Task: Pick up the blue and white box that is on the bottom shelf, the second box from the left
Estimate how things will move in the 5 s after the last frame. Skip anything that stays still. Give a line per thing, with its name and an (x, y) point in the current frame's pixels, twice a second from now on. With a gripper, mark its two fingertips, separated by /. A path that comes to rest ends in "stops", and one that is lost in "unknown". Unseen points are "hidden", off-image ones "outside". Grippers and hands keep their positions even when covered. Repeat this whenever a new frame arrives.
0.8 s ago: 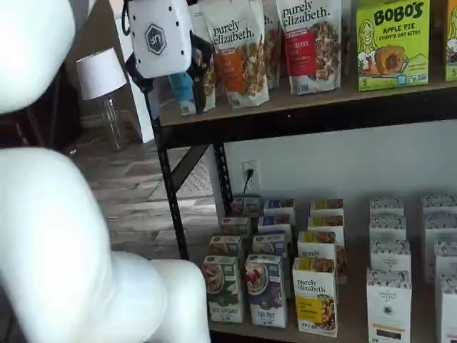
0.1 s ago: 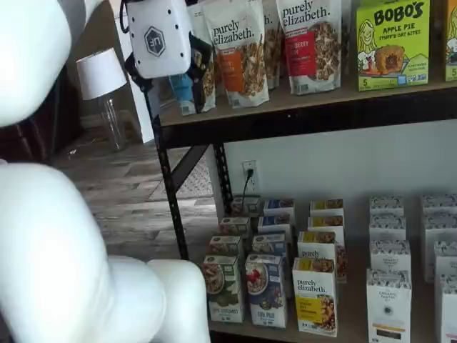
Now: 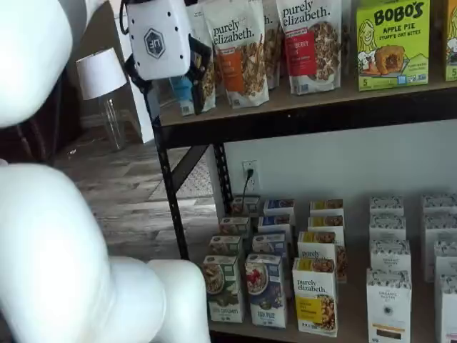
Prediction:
gripper: (155, 111)/(197, 107) (157, 124)/(197, 120) (163, 141)/(201, 139) (174, 161)/(210, 159) (184, 185)/(219, 184) (192, 202)/(226, 201) (196, 217)/(228, 216) (196, 227)/(227, 228) (198, 238)/(228, 240) (199, 244)/(229, 246) (201, 247)/(231, 248)

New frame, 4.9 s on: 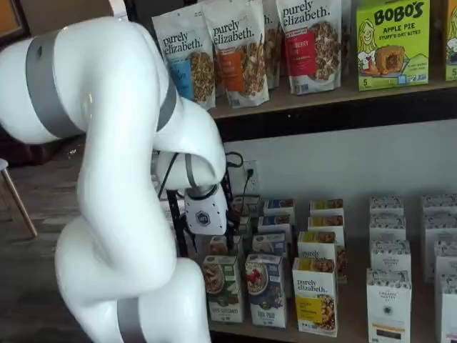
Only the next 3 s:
gripper: (201, 246)/(231, 247) (202, 249)/(231, 250) (203, 252)/(232, 253) (202, 254)/(231, 255) (207, 259)/(236, 260) (210, 263)/(238, 265) (215, 266)/(242, 268)

